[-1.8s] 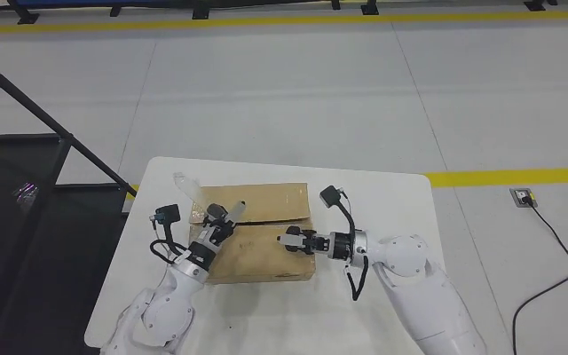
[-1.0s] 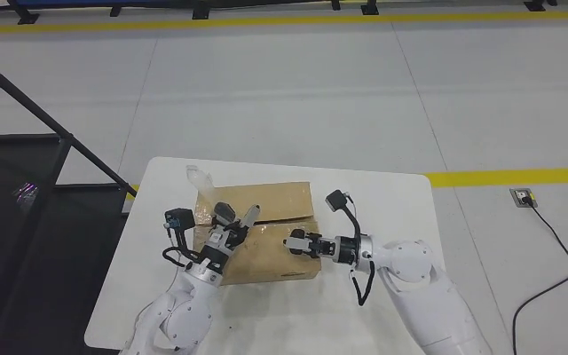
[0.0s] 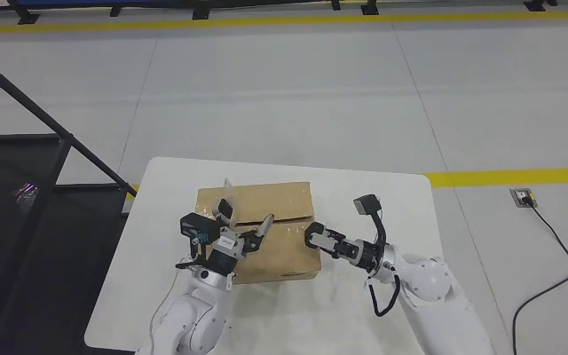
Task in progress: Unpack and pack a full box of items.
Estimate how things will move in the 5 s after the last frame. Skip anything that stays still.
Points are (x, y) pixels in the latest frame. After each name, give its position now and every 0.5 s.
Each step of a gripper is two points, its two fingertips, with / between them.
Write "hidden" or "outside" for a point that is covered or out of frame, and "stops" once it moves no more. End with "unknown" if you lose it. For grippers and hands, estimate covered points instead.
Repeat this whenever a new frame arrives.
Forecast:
clear packing tape strip: (222, 205) (235, 215) (241, 221) (242, 222) (242, 222) (243, 222) (243, 224) (243, 224) stops
robot's left gripper: (223, 200)/(275, 217) (225, 201)/(280, 220) (154, 194)/(182, 188) (128, 222)/(143, 208) (127, 224)/(142, 211) (133, 223)/(150, 210) (134, 225)/(153, 213) (134, 227)/(153, 214) (136, 226)/(156, 215) (159, 224)/(179, 217) (184, 219)/(199, 213)
robot's right gripper: (312, 238)/(307, 231) (317, 238)/(309, 231) (301, 219)/(306, 212) (275, 195)/(299, 188) (267, 200)/(291, 191) (277, 206)/(301, 192) (270, 222)/(294, 195) (271, 227)/(298, 193) (278, 212)/(280, 210) (272, 224)/(273, 224) (275, 223)/(275, 223)

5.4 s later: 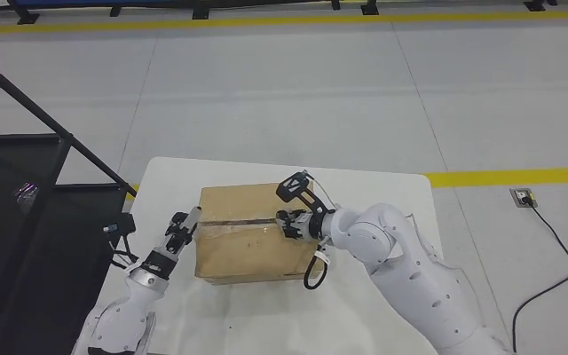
robot's left gripper: (187, 215)/(199, 208) (191, 216)/(197, 208) (208, 214)/(215, 202) (209, 216)/(215, 205) (192, 215)/(190, 206) (170, 217)/(169, 202) (171, 221)/(170, 205) (180, 224)/(183, 207) (190, 228)/(195, 213) (184, 230)/(186, 215) (186, 231)/(188, 216)
robot's right gripper: (275, 222)/(275, 221) (279, 220)/(279, 220) (273, 225)/(288, 214) (268, 222)/(281, 210) (254, 215)/(265, 209) (253, 213)/(254, 213) (251, 215)/(252, 215) (251, 218)/(251, 218) (231, 225)/(231, 225) (216, 229)/(216, 229) (239, 224)/(239, 224)

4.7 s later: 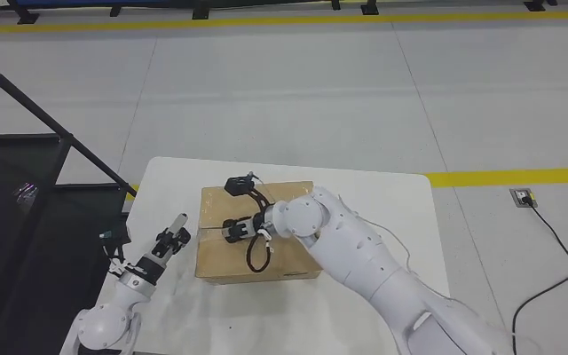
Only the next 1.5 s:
robot's left gripper: (182, 230)/(184, 215) (186, 231)/(189, 217) (180, 229)/(180, 213) (172, 226)/(170, 209)
robot's right gripper: (222, 233)/(222, 232) (250, 221)/(251, 221) (290, 217)/(290, 217) (301, 210)/(302, 210)

